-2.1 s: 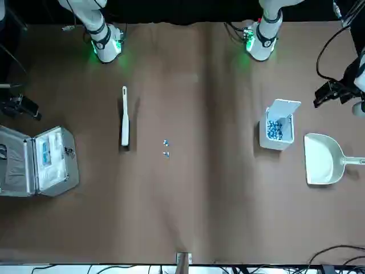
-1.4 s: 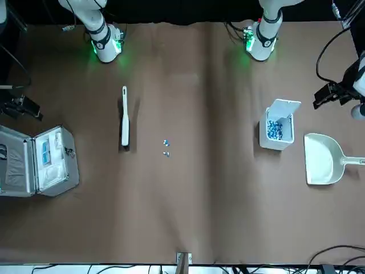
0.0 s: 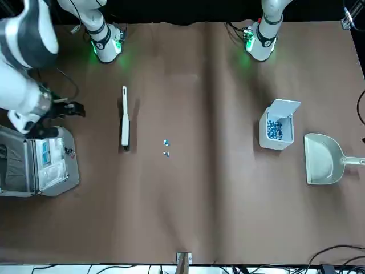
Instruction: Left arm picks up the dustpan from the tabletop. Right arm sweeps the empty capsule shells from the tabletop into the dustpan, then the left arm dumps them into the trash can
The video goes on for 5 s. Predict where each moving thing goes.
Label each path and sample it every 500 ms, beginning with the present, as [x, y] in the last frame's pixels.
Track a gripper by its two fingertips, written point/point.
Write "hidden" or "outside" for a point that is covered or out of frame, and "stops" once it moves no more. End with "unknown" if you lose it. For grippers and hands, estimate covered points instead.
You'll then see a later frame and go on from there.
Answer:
pale green dustpan: [326, 159] [326, 159] [326, 159] [326, 159] [326, 159] [326, 159] [328, 154] [335, 155] [335, 150] [314, 142] [273, 143]
left gripper: [84, 115]/[83, 107] [103, 110]/[102, 103] [115, 103]/[114, 95] [126, 104]/[125, 95] [130, 105]/[128, 97] [133, 105]/[127, 102] stops
right gripper: outside [362, 161]/[364, 139] [353, 170]/[354, 148] [358, 170]/[359, 148] [358, 169]/[358, 151] [358, 167]/[358, 155] [359, 164]/[360, 156] [364, 166]/[364, 158] outside [353, 155]/[355, 145] [308, 151]/[309, 142]

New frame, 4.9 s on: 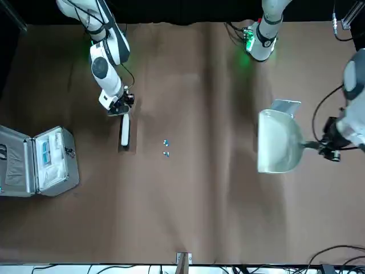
white hand brush: [125, 121] [125, 121] [125, 121] [125, 121] [125, 121] [126, 122] [126, 124] [128, 130] [143, 135] [154, 135] [160, 136]
pale green dustpan: [283, 142] [244, 145] [223, 145] [204, 141] [196, 141] [191, 143] [190, 146] [189, 147] [189, 150] stops
left gripper: [132, 104]/[125, 103] [131, 104]/[124, 103] [130, 105]/[123, 103] [129, 105]/[123, 104] [129, 105]/[123, 104] [130, 106]/[123, 104] [130, 108]/[123, 107] [134, 113]/[127, 112] [151, 121]/[143, 119] [162, 120]/[154, 118] [168, 122]/[160, 120]
right gripper: [319, 151]/[321, 142] [277, 150]/[277, 142] [251, 147]/[251, 139] [227, 142]/[226, 135] [217, 143]/[217, 136] [211, 146]/[211, 140] [210, 149]/[210, 143] [209, 151]/[210, 144] [209, 153]/[209, 146] stops

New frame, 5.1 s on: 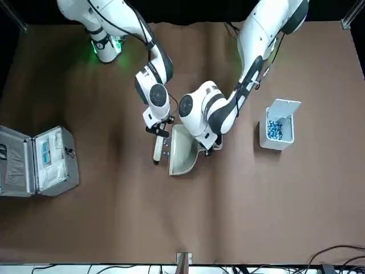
white hand brush: [160, 136] [163, 137] [166, 138] [169, 138] [172, 136] [174, 136] [175, 137] [176, 137] [175, 136] [174, 134] [166, 135]
blue and white capsule shells: [166, 148] [167, 149] [169, 149] [173, 150] [181, 152] [183, 151] [183, 150] [184, 148] [182, 147] stops
left gripper: [168, 122]/[161, 120] [170, 123]/[163, 121] [173, 123]/[166, 122] [175, 123]/[168, 121] [178, 121]/[171, 120] [179, 121]/[172, 120] [180, 121]/[172, 120] [180, 121]/[173, 120] [180, 119]/[172, 118] [179, 117]/[172, 116] [172, 118]/[165, 117]

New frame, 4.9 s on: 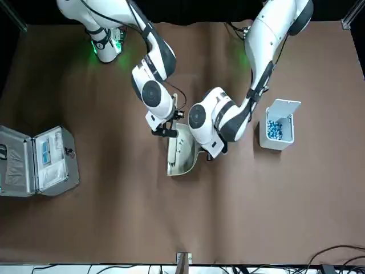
white hand brush: [173, 133] [146, 142] [124, 145] [119, 138] [113, 132] [118, 127] [127, 124] [132, 125] stops
pale green dustpan: [186, 150] [187, 152] [198, 152] [220, 147] [242, 141] [263, 138] [278, 135] [299, 129] [315, 135] [312, 150] [309, 145]
blue and white capsule shells: [180, 146] [180, 149] [192, 153] [217, 154] [242, 154] [264, 153] [280, 151] [300, 146] [318, 152] [316, 165] [313, 154]
left gripper: [179, 116]/[172, 115] [153, 124]/[146, 123] [131, 129]/[123, 127] [124, 123]/[117, 122] [118, 117]/[110, 116] [122, 111]/[114, 110] [130, 107]/[123, 106] [136, 108]/[129, 108] [138, 108]/[131, 108] stops
right gripper: [208, 155]/[208, 147] [213, 159]/[213, 150] [228, 161]/[228, 152] [249, 160]/[251, 151] [271, 159]/[273, 149] [293, 157]/[296, 146] [310, 155]/[313, 145] [331, 152]/[334, 142] [350, 158]/[354, 147] [349, 170]/[352, 160] [348, 164]/[351, 155]

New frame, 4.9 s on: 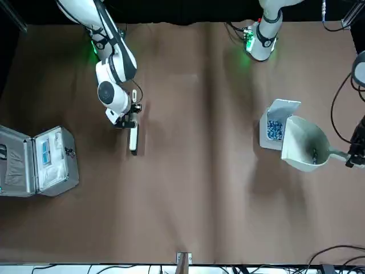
pale green dustpan: [309, 146] [308, 141] [306, 137] [302, 136] [302, 135] [305, 131] [312, 122] [326, 119] [331, 140] [335, 160] [334, 156]
blue and white capsule shells: [315, 156] [304, 135] [290, 124] [276, 128] stops
left gripper: [140, 108]/[131, 108] [140, 111]/[130, 110] [129, 121]/[121, 118] [99, 139]/[98, 130] [71, 138]/[63, 130] [53, 119]/[27, 120] [46, 105]/[17, 106] [45, 101]/[16, 101] [46, 98]/[17, 99] [47, 95]/[18, 96] [46, 94]/[18, 96]
right gripper: [348, 166]/[351, 156] [348, 156]/[351, 147] [345, 147]/[347, 138] [339, 140]/[340, 130] [339, 140]/[340, 130] [342, 144]/[344, 134] [352, 141]/[354, 132] [364, 136]/[364, 127] outside outside outside

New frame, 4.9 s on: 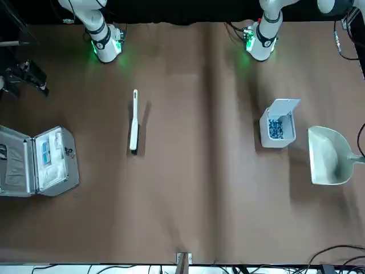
pale green dustpan: [334, 156] [335, 156] [330, 157] [325, 159] stops
left gripper: [47, 94]/[18, 96] [42, 93]/[13, 93] [42, 92]/[13, 93] [42, 92]/[13, 92] [42, 92]/[13, 92] [41, 92]/[12, 92] [38, 92]/[9, 92] [29, 93]/[2, 90] [24, 91]/[0, 89] [28, 94]/[2, 93] [33, 101]/[5, 101]
right gripper: outside [364, 165]/[364, 157] [361, 165]/[362, 157] [357, 166]/[358, 156] [355, 166]/[356, 155] outside outside outside outside [322, 145]/[334, 139] [312, 127]/[339, 128]

